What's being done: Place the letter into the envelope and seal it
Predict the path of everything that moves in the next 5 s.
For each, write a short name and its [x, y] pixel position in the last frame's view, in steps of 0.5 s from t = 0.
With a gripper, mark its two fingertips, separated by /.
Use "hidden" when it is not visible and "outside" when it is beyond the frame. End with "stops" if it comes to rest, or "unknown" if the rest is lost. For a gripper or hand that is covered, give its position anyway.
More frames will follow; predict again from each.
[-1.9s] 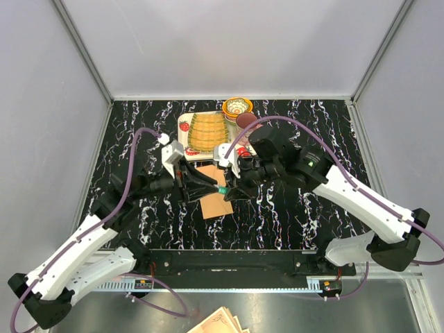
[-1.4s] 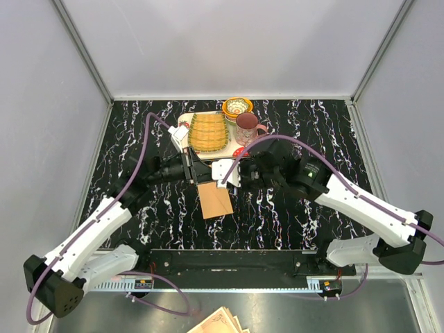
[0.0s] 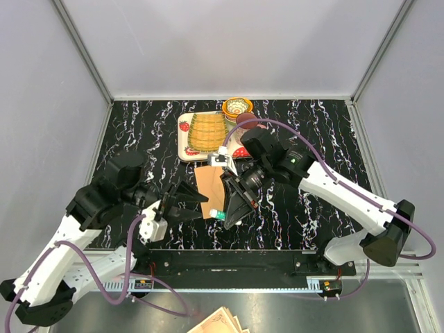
green and white glue stick: [225, 218] [224, 220] [224, 220] [227, 205] [229, 190] [232, 175] [231, 191] [230, 210] [229, 223] stops
robot's left gripper: [209, 200]/[204, 215] [216, 208]/[210, 221] [215, 216]/[213, 220] [218, 207]/[216, 212] [223, 180]/[224, 184] [225, 174]/[226, 173] [206, 158]/[213, 154] [191, 184]/[190, 208] [212, 203]/[206, 216] [219, 213]/[211, 227] [221, 219]/[216, 227]
robot's right gripper: [224, 226]/[223, 224] [222, 228]/[221, 226] [223, 228]/[221, 227] [223, 217]/[223, 214] [229, 190]/[229, 185] [231, 173]/[231, 169] [223, 174]/[223, 170] [225, 213]/[224, 209] [229, 232]/[228, 230] stops

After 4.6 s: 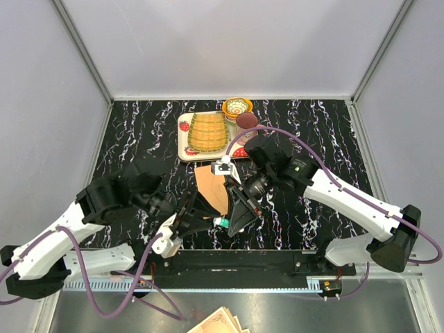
robot's left gripper: [220, 216]/[213, 228] [221, 220]/[218, 225] [221, 217]/[219, 222] [223, 181]/[224, 185] [224, 189]/[226, 187] [204, 169]/[208, 160] [186, 176]/[187, 198] [206, 204]/[201, 222] [214, 206]/[208, 225] [220, 218]/[217, 224] [220, 212]/[219, 218]
robot's right gripper: [228, 233]/[227, 231] [228, 233]/[227, 231] [227, 227]/[226, 225] [229, 190]/[229, 185] [232, 182]/[231, 179] [224, 175]/[224, 170] [225, 218]/[224, 216] [229, 227]/[228, 226] [226, 230]/[225, 229] [226, 233]/[225, 233] [225, 223]/[224, 222]

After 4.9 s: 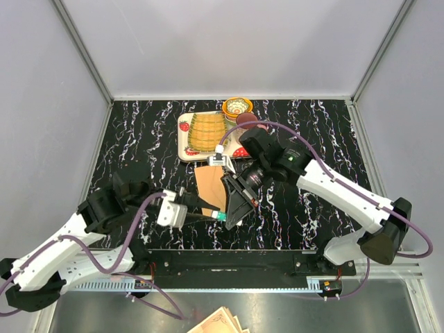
green and white glue stick: [227, 219] [226, 193] [224, 189] [222, 193] hidden hidden [205, 170] [200, 164] [195, 158] [193, 156] [192, 156]
robot's left gripper: [220, 214]/[219, 219] [219, 187]/[220, 190] [217, 185]/[216, 194] [220, 185]/[220, 188] [222, 186]/[222, 188] [222, 187]/[222, 188] [206, 173]/[207, 174] [194, 162]/[195, 162] [191, 158]/[192, 158] stops
robot's right gripper: [225, 225]/[224, 224] [225, 190]/[226, 187] [224, 194]/[224, 190] [222, 196]/[222, 191] [222, 193]/[222, 188] [223, 193]/[223, 187] [254, 163]/[269, 149] [271, 165]/[284, 161] [262, 164]/[274, 161] [261, 158]/[270, 155] [263, 157]/[267, 156]

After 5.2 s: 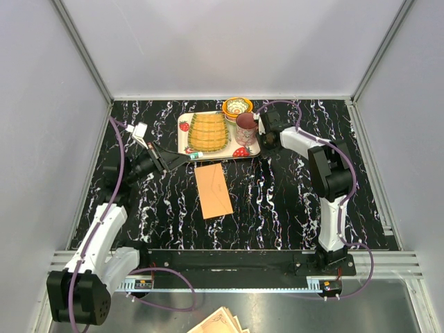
green and white glue stick: [192, 156] [196, 166] [211, 180] [217, 188] stops
small white glue cap: hidden [250, 157] [238, 181] [234, 189] [234, 191] [234, 192] [233, 193] [233, 192] [233, 189] stops
robot's left gripper: [188, 156]/[189, 156] [189, 164]/[191, 164] [209, 180]/[209, 181] [215, 187]/[215, 188] stops
robot's right gripper: [263, 157]/[267, 156] [256, 157]/[258, 155] [238, 189]/[238, 184] [234, 192]/[234, 187] [233, 194]/[232, 188] [233, 194]/[233, 189] [233, 195]/[233, 190] [232, 192]/[232, 187] stops

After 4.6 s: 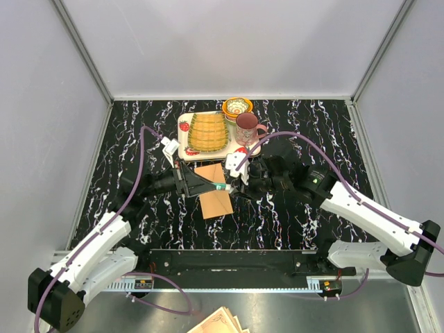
robot's left gripper: [215, 186]/[216, 186] [216, 186]/[216, 187] [220, 191]/[221, 192] [223, 192]/[224, 193] [226, 196]/[226, 196] [226, 194]/[227, 194] [215, 187]/[216, 187] [217, 191]/[217, 191] [218, 192]/[219, 192] [219, 192]/[220, 192] [200, 170]/[205, 170]
robot's right gripper: [231, 193]/[232, 188] [231, 190]/[232, 185] [232, 195]/[232, 190] [234, 197]/[234, 192] [235, 201]/[235, 196] [235, 197]/[235, 192] [223, 206]/[223, 177] [224, 212]/[224, 189] [220, 203]/[221, 190] [220, 196]/[220, 191] [241, 174]/[243, 170]

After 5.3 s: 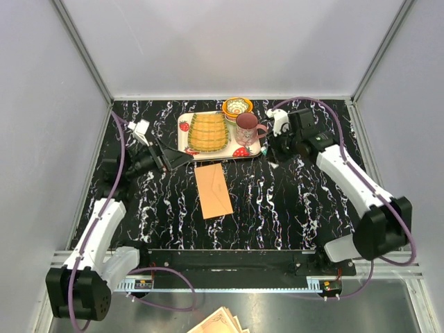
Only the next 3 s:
small white glue cap: [275, 165] [273, 166] [270, 164] [266, 162] stops
robot's left gripper: [185, 157]/[193, 156] [174, 149]/[181, 146] [172, 148]/[179, 144] [172, 148]/[179, 145] [172, 150]/[180, 146] [161, 143]/[175, 141] [142, 153]/[166, 157]
robot's right gripper: [266, 159]/[269, 157] [270, 161]/[273, 161] [265, 157]/[268, 157] [262, 155]/[269, 156] [261, 156]/[269, 158] [271, 139]/[287, 141] [302, 155]/[324, 159]

